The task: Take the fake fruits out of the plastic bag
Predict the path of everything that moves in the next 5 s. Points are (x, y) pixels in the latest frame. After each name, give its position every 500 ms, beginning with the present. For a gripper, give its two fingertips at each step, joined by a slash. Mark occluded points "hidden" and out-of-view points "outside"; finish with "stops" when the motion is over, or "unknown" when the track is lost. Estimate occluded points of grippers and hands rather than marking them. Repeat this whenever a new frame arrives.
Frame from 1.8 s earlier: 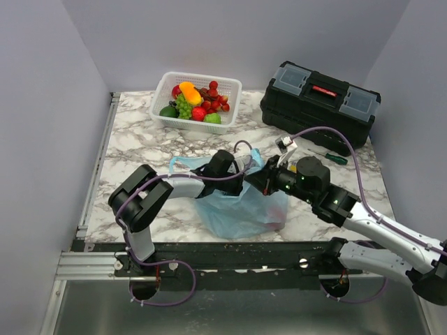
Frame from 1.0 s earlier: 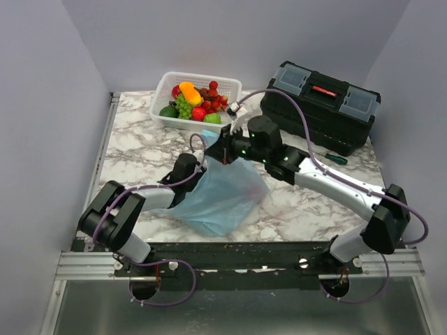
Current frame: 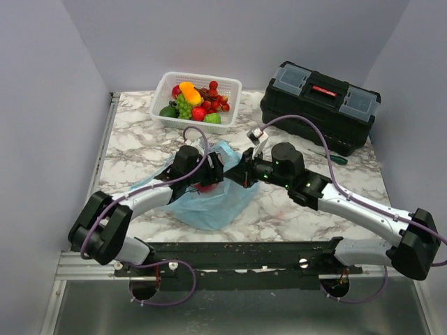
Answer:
red fake apple: (206, 182) (212, 181) (218, 177) (221, 177) (224, 178) (226, 177) (226, 178) (217, 176) (219, 176) (238, 181) (237, 179)
light blue plastic bag: (205, 188) (206, 190) (207, 190) (207, 190) (208, 188) (209, 187) (212, 185) (216, 183) stops
robot's left gripper: (222, 178)/(233, 175) (211, 180)/(223, 179) (204, 183)/(219, 182) (210, 175)/(225, 174) (218, 173)/(233, 172) (225, 172)/(235, 171) (222, 169)/(231, 169) (208, 170)/(216, 170) (186, 149)/(195, 147) (210, 165)/(221, 167) (222, 176)/(238, 178)
robot's right gripper: (224, 174)/(224, 174) (236, 196)/(236, 196) (238, 196)/(238, 196) (238, 195)/(238, 195) (238, 195)/(238, 195) (238, 195)/(238, 195) (238, 194)/(238, 194) (250, 186)/(250, 186) stops

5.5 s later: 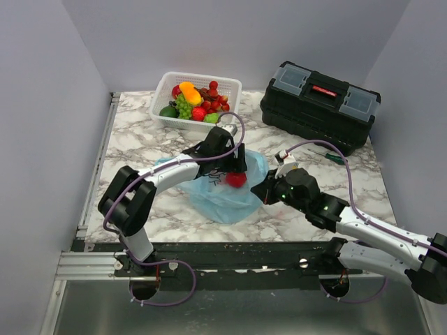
red fake apple: (236, 177) (237, 177) (237, 177) (233, 170) (228, 172) (227, 176) (228, 181) (230, 186) (230, 186) (225, 176) (199, 137)
robot's left gripper: (229, 167)/(247, 168) (230, 174)/(246, 176) (231, 174)/(245, 175) (224, 163)/(236, 165) (220, 164)/(232, 166) (223, 169)/(233, 171) (225, 177)/(235, 178) (226, 182)/(241, 186) (230, 180)/(242, 184) (225, 168)/(238, 172) (193, 130)/(204, 126)

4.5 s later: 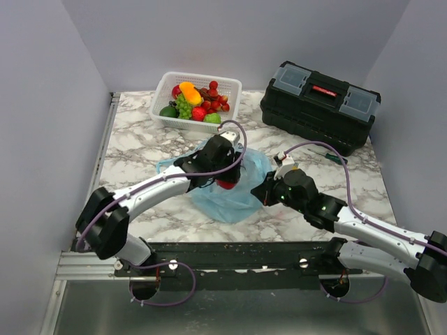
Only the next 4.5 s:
red fake apple: (226, 179) (200, 139) (185, 110) (166, 80) (170, 95) stops
robot's left gripper: (225, 170)/(238, 175) (195, 132)/(207, 129) (179, 113)/(184, 103) (159, 79)/(165, 70) (160, 96)/(166, 83) (158, 103)/(167, 87) (181, 125)/(192, 112) (169, 119)/(186, 116) (105, 111)/(138, 116) (76, 125)/(113, 123)
robot's right gripper: (252, 190)/(252, 190) (252, 191)/(252, 191) (253, 190)/(253, 190) (255, 190)/(255, 190) (255, 192)/(255, 192) (255, 191)/(255, 191) (260, 186)/(261, 186) (267, 163)/(291, 160) (311, 127)/(340, 127) (342, 119)/(373, 124)

